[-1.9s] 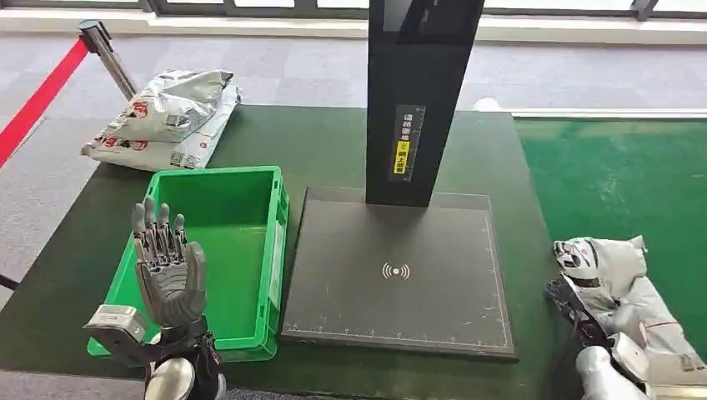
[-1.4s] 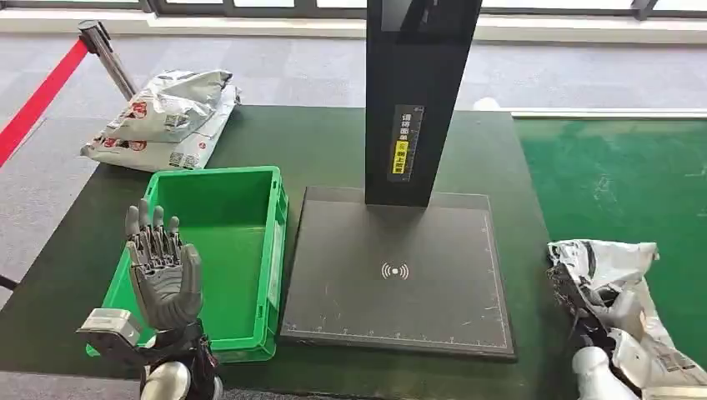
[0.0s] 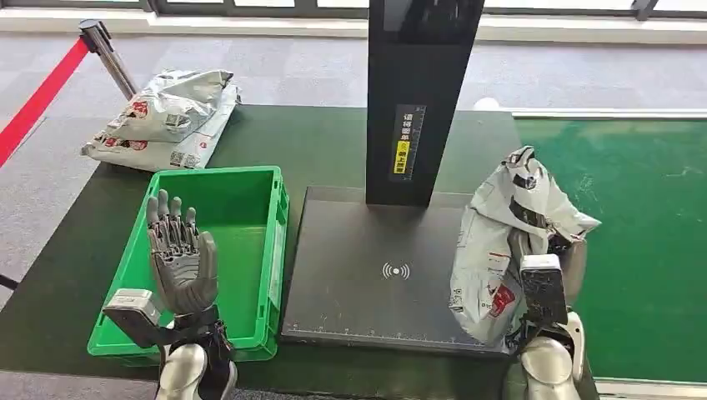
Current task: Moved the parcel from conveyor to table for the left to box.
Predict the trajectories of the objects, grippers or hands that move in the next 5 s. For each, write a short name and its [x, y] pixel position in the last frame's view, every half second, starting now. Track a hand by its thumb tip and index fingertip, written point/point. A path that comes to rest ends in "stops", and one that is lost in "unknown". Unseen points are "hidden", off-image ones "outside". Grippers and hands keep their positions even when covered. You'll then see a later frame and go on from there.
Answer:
white printed parcel bag: [515, 246] [515, 246] [503, 258] [478, 280] [473, 285] [473, 285] [473, 290] [473, 298] [474, 306] [470, 296] [458, 260]
left robot hand: [207, 233]/[191, 209] [205, 235]/[189, 212] [207, 235]/[192, 212] [211, 235]/[195, 211] [239, 238]/[223, 202] [354, 248]/[340, 186] [416, 277]/[409, 213] [431, 317]/[432, 269] [445, 357]/[456, 325] [453, 358]/[469, 336] [446, 320]/[463, 299]
right robot hand: [519, 232]/[555, 234] [526, 229]/[557, 226] [536, 231]/[564, 207] [487, 257]/[491, 216] [544, 245]/[555, 192] [571, 231]/[652, 176] [591, 222]/[694, 181] [616, 216]/[699, 198] [640, 210]/[705, 214] [648, 208]/[705, 221] [646, 208]/[705, 221]

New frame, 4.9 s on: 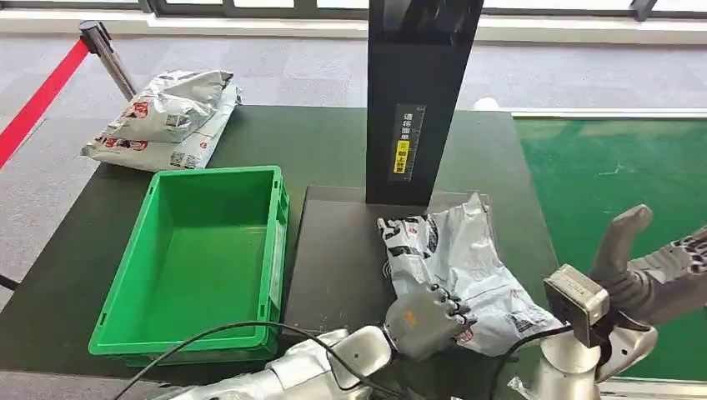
white printed parcel bag: [464, 277] [399, 218] [328, 189] [239, 154] [215, 149] [227, 157] [253, 197] [282, 251] stops
white printed parcel bag: hidden [703, 321] [700, 315] [695, 306] [690, 303] [687, 303] [683, 303] [678, 303] [674, 304] [669, 304] [666, 304]
left robot hand: [456, 338]/[474, 320] [375, 242]/[374, 225] [294, 194]/[278, 183] [219, 181]/[197, 177] [200, 179]/[177, 179] [192, 176]/[145, 169] [160, 175]/[90, 157] [110, 176]/[18, 152] [112, 175]/[11, 155] [289, 188]/[233, 124] [327, 222]/[299, 174]
right robot hand: [645, 208]/[705, 221] [645, 215]/[705, 224] [638, 221]/[705, 229] [630, 225]/[705, 229] [626, 223]/[705, 227] [628, 222]/[705, 227] [628, 223]/[705, 228] [626, 223]/[705, 229] [626, 221]/[705, 227] [623, 217]/[705, 211] [618, 222]/[704, 214]

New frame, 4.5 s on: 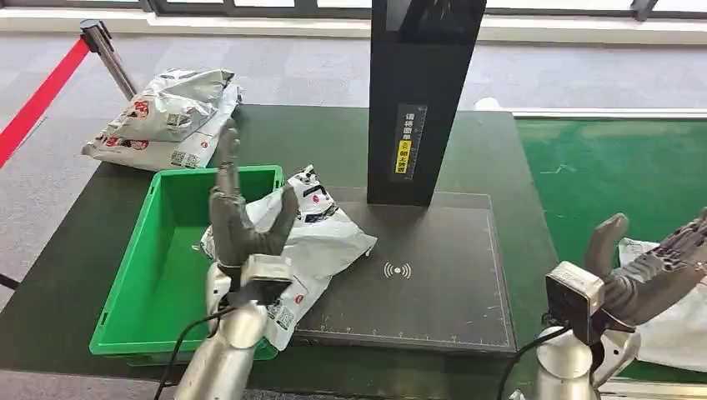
white printed parcel bag: [282, 251] [282, 249] [282, 248] [283, 247] [285, 246] [288, 243] [288, 243] [294, 243] [291, 247] [278, 245] [256, 227]
white printed parcel bag: [669, 304] [666, 304] [662, 305] [659, 305] [656, 306] [650, 306] [643, 307] [636, 307] [630, 306] [623, 304] [621, 302]
left robot hand: [289, 188]/[233, 124] [327, 222]/[299, 174] [364, 257]/[366, 225] [367, 267]/[370, 244] [361, 263]/[360, 239] [357, 234]/[356, 202] [359, 242]/[359, 206] [360, 254]/[360, 229] [360, 257]/[355, 235] [353, 246]/[344, 227] [305, 199]/[289, 188]
right robot hand: [623, 217]/[705, 211] [618, 222]/[704, 214] [613, 227]/[703, 217] [615, 225]/[705, 216] [617, 221]/[705, 213] [620, 218]/[705, 211] [610, 216]/[702, 203] [605, 215]/[702, 193] [609, 220]/[703, 203] [617, 227]/[705, 217] [617, 225]/[705, 214]

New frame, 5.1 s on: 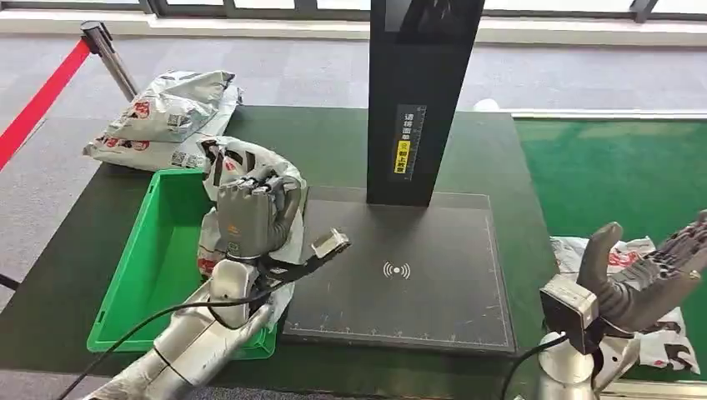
white printed parcel bag: [252, 224] [255, 238] [248, 241] [243, 243] [242, 242] [242, 238] [237, 242] stops
white printed parcel bag: [621, 302] [616, 297] [616, 297] [616, 296] [616, 296] [616, 296] [616, 296] [616, 297] [612, 299] [608, 272] [605, 226]
left robot hand: [295, 190]/[276, 181] [287, 191]/[263, 157] [199, 186]/[143, 145] [113, 188]/[49, 152] [109, 200]/[78, 172] [225, 212]/[234, 169] [236, 241]/[246, 176] [240, 252]/[251, 177] [240, 248]/[251, 174] [246, 249]/[256, 175] [254, 253]/[263, 179]
right robot hand: [616, 224]/[705, 212] [627, 234]/[705, 236] [627, 232]/[705, 235] [639, 234]/[705, 248] [671, 250]/[705, 284] [705, 277]/[705, 323] [690, 306]/[668, 321] [680, 320]/[648, 322] [674, 327]/[642, 327] [669, 310]/[636, 313] [664, 275]/[631, 286]

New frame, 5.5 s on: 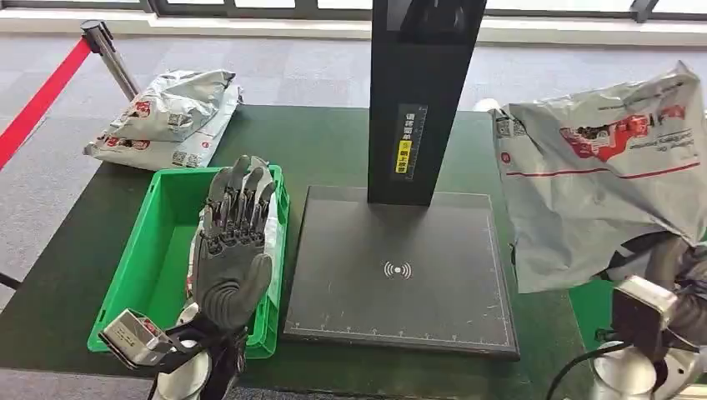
white printed parcel bag: [602, 180] [500, 217] [435, 244] [426, 253] [416, 263] [411, 269] [420, 284] [409, 294] [407, 259] [335, 207] [229, 174]
white printed parcel bag: hidden hidden [692, 318] [688, 319] [684, 320] [679, 320] [677, 322] [674, 322] [670, 322] [666, 323] [661, 324]
left robot hand: [263, 256]/[271, 183] [268, 252]/[273, 180] [288, 253]/[293, 183] [333, 261]/[336, 195] [377, 268]/[380, 207] [404, 301]/[411, 254] [415, 319]/[421, 288] [401, 323]/[412, 293] [397, 296]/[410, 272] [339, 253]/[339, 228] [256, 218]/[238, 194]
right robot hand: [658, 241]/[625, 260] [558, 239]/[559, 240] [520, 237]/[544, 227] [574, 237]/[606, 222] [628, 236]/[668, 217] [672, 235]/[705, 227] [673, 224]/[705, 241] [667, 223]/[705, 238] [662, 222]/[705, 234] [662, 228]/[705, 243] [669, 239]/[705, 260]

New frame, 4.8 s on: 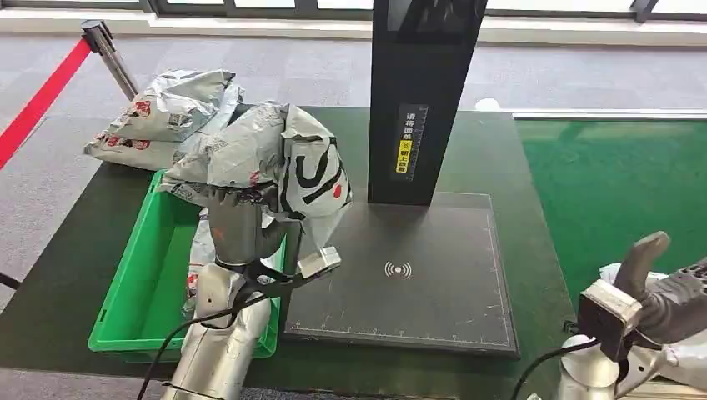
white printed parcel bag: [263, 169] [178, 182] [154, 182] [160, 177] [204, 191] stops
white printed parcel bag: [663, 324] [657, 324] [652, 324] [648, 324] [645, 324] stops
left robot hand: [282, 221]/[268, 192] [217, 213]/[191, 196] [196, 211]/[165, 196] [186, 204]/[141, 184] [174, 191]/[116, 162] [167, 188]/[113, 159] [136, 210]/[70, 170] [182, 214]/[192, 183] [204, 216]/[234, 188] [214, 219]/[244, 191] [224, 222]/[254, 194]
right robot hand: [665, 235]/[705, 252] [674, 245]/[705, 273] [673, 246]/[705, 273] [674, 245]/[705, 272] [673, 243]/[705, 269] [667, 240]/[705, 262] [635, 234]/[705, 252] [646, 261]/[705, 271] [662, 287]/[692, 289] [677, 311]/[673, 305] [692, 335]/[654, 322]

